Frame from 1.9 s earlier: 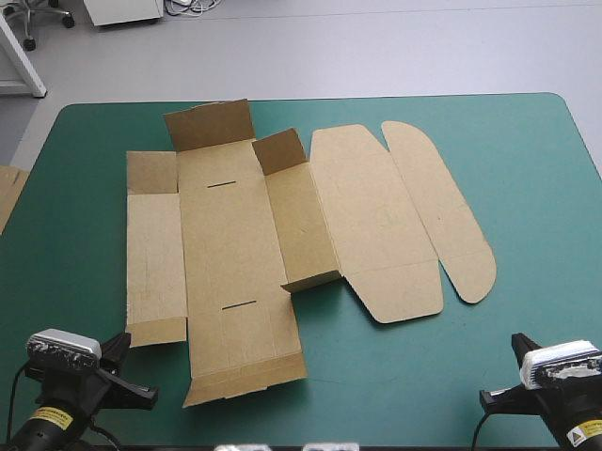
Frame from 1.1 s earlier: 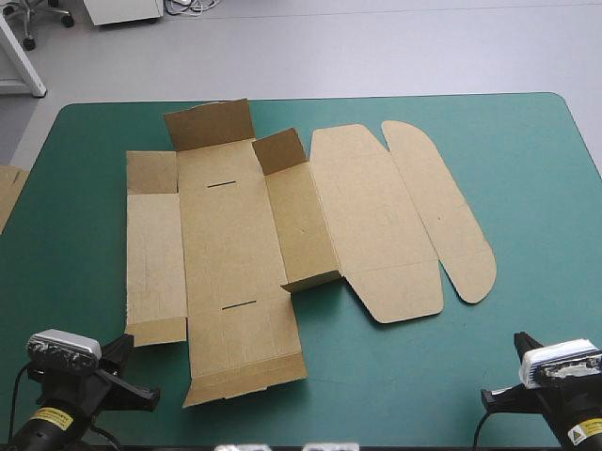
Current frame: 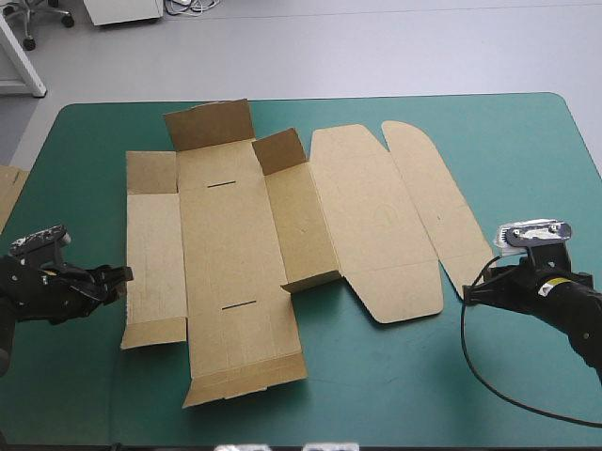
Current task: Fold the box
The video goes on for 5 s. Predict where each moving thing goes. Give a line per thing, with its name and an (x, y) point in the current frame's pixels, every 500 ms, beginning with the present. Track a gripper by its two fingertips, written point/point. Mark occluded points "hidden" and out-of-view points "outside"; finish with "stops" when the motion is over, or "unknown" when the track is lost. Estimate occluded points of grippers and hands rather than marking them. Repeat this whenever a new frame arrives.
brown cardboard box: (293, 237) (293, 237) (293, 237) (293, 237) (299, 234) (306, 231) (311, 237) (316, 243) (321, 252) (328, 265) (326, 268)
left gripper: (128, 269)/(132, 279) (124, 287)/(107, 297) (147, 288)/(131, 309) (157, 278)/(152, 285) (167, 271)/(164, 276) (178, 265)/(174, 269) (198, 234)/(193, 235) (217, 203)/(213, 201) (232, 179)/(228, 175) (239, 169)/(237, 164) (255, 158)/(255, 152)
right gripper: (484, 275)/(487, 270) (464, 289)/(466, 283) (460, 291)/(463, 286) (460, 291)/(463, 286) (460, 291)/(463, 286) (460, 291)/(463, 286) (465, 284)/(468, 278) (469, 276)/(472, 270) (477, 266)/(480, 260) (491, 252)/(493, 245) (505, 231)/(508, 224)

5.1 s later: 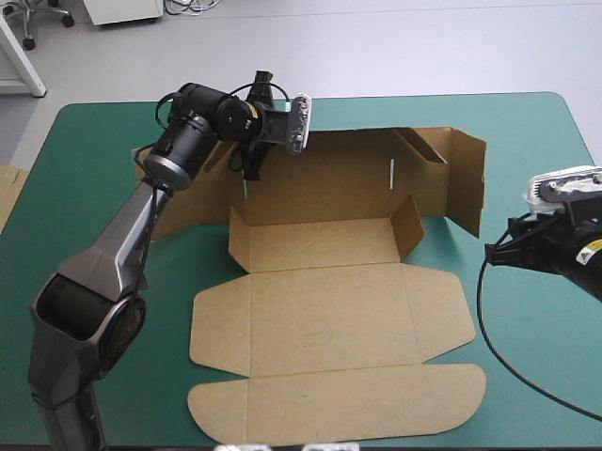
brown cardboard box: (325, 268) (344, 275) (342, 277) (341, 279) stops
left gripper: (259, 156)/(259, 150) (296, 156)/(296, 148) (300, 172)/(302, 164) (303, 181)/(306, 174) (304, 185)/(307, 178) stops
right gripper: (508, 226)/(511, 220) (557, 222)/(560, 216) (553, 215)/(556, 208) (551, 194)/(554, 188) (545, 183)/(547, 176) (523, 171)/(525, 165) (505, 167)/(507, 162) (495, 178)/(496, 172) (484, 188)/(486, 182) (470, 201)/(472, 196) (473, 222)/(474, 216)

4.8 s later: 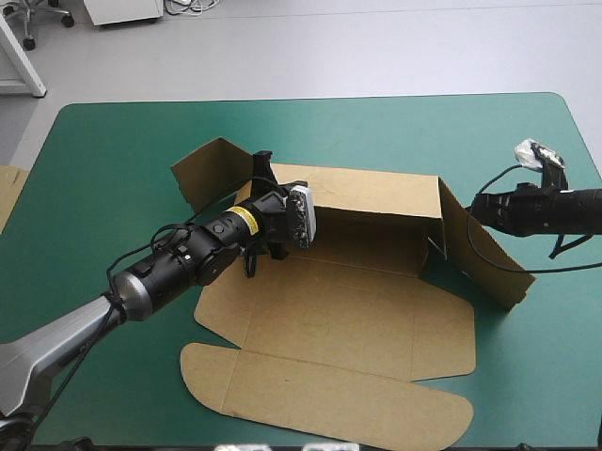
right gripper: (466, 210)/(468, 206) (483, 239)/(484, 233) (469, 250)/(470, 244) (437, 259)/(438, 252) (423, 258)/(424, 251) (428, 251)/(429, 244) (425, 249)/(426, 243) (419, 251)/(420, 245) (412, 239)/(415, 233) (411, 233)/(414, 227) (416, 231)/(420, 226)

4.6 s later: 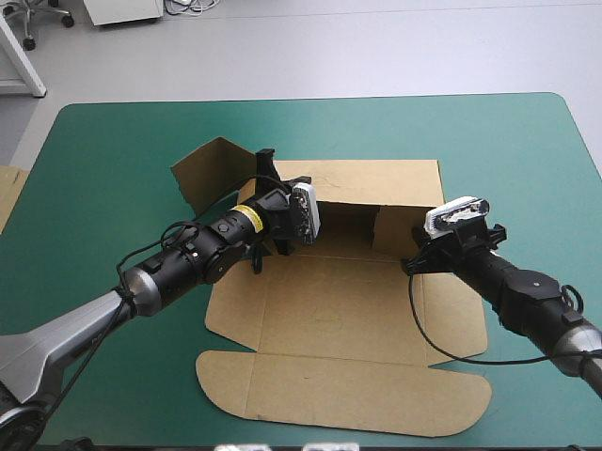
brown cardboard box: (336, 277) (337, 278) (338, 278) (341, 283) (342, 285) (343, 284) (345, 280) (346, 273) (343, 266) (339, 272) (337, 271)
left gripper: (308, 186)/(310, 179) (309, 197)/(312, 188) (311, 208)/(313, 197) (316, 241)/(318, 202) (348, 269)/(344, 220) (279, 220)/(270, 187) (130, 181)/(131, 174) (85, 210)/(83, 203) (87, 215)/(85, 207) (90, 214)/(88, 207) (93, 215)/(91, 207)
right gripper: (411, 232)/(415, 226) (418, 231)/(422, 226) (424, 230)/(430, 226) (425, 227)/(430, 222) (424, 225)/(430, 221) (425, 224)/(430, 219) (426, 218)/(432, 214) (428, 212)/(434, 207) (427, 206)/(433, 201) (409, 193)/(414, 188) (396, 179)/(402, 175)

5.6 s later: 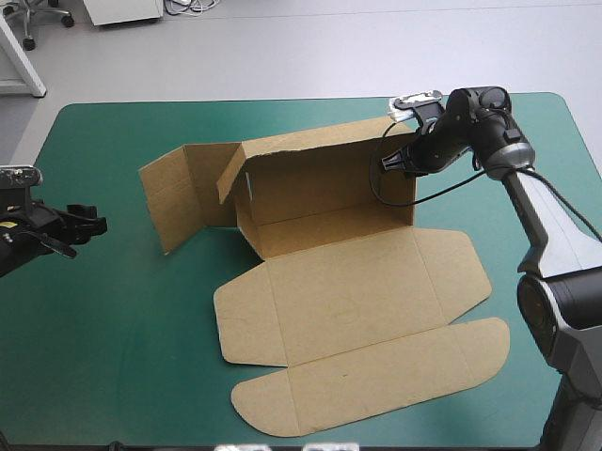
brown cardboard box: (338, 265) (348, 253) (349, 257) (349, 263) (349, 263) (348, 263) (345, 266) (352, 279) (356, 275) (348, 261) (345, 255)
left gripper: (97, 215)/(95, 208) (104, 216)/(102, 209) (108, 216)/(106, 208) (109, 215)/(107, 208) (108, 215)/(106, 208) (108, 215)/(106, 208) (108, 215)/(106, 208) (110, 215)/(108, 208) (114, 216)/(112, 208) stops
right gripper: (397, 174)/(404, 170) (404, 166)/(414, 162) (402, 168)/(425, 164) (417, 191)/(434, 190) (418, 231)/(424, 227) (409, 200)/(415, 196) (416, 184)/(423, 179) (421, 177)/(427, 173) (422, 165)/(429, 163) (410, 167)/(420, 164) (400, 179)/(417, 175)

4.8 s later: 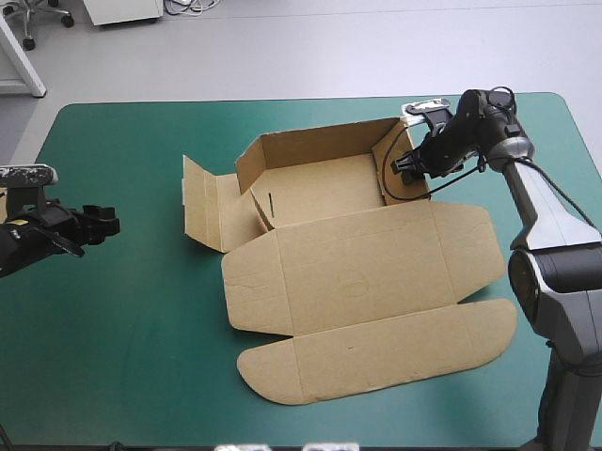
brown cardboard box: (346, 256) (344, 254) (345, 254) (357, 259) (357, 245) (353, 213) (360, 192) (354, 191) (350, 190) (355, 190) (369, 188)
left gripper: (115, 216)/(113, 209) (115, 216)/(113, 209) (115, 216)/(113, 209) (118, 216)/(116, 209) (112, 218)/(110, 211) (112, 217)/(110, 210) (131, 204)/(129, 198) (158, 193)/(156, 187) (185, 180)/(182, 174) (209, 154)/(207, 149) (234, 126)/(232, 120)
right gripper: (404, 182)/(420, 178) (393, 173)/(411, 170) (385, 178)/(397, 176) (406, 177)/(416, 175) (416, 156)/(423, 153) (429, 123)/(436, 120) (451, 102)/(458, 98) (450, 101)/(457, 98) (450, 101)/(456, 97) (452, 100)/(459, 97) (458, 100)/(465, 96)

